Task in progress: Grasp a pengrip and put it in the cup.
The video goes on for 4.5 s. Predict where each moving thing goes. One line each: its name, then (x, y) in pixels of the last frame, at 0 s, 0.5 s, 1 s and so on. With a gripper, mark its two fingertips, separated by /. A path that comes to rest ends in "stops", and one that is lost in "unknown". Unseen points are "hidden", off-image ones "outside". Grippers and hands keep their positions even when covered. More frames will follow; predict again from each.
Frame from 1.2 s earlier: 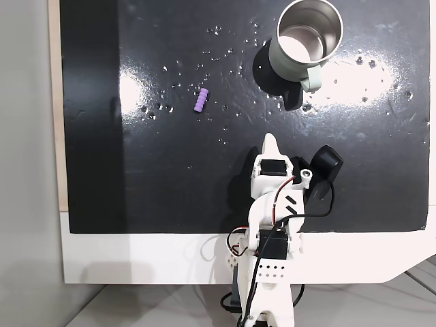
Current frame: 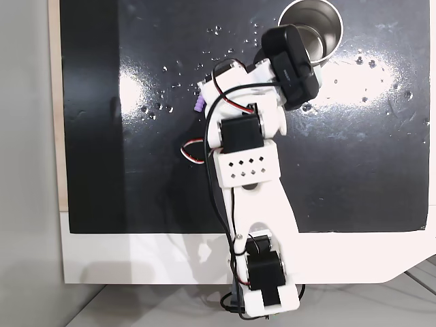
gripper: (227, 84)/(227, 84) (210, 97)/(206, 94) (207, 110)/(193, 100) (208, 109)/(195, 100) (210, 109)/(202, 104) (212, 105)/(212, 104) (217, 80)/(217, 80) (287, 60)/(287, 59) (321, 36)/(321, 36) (314, 30)/(311, 20)

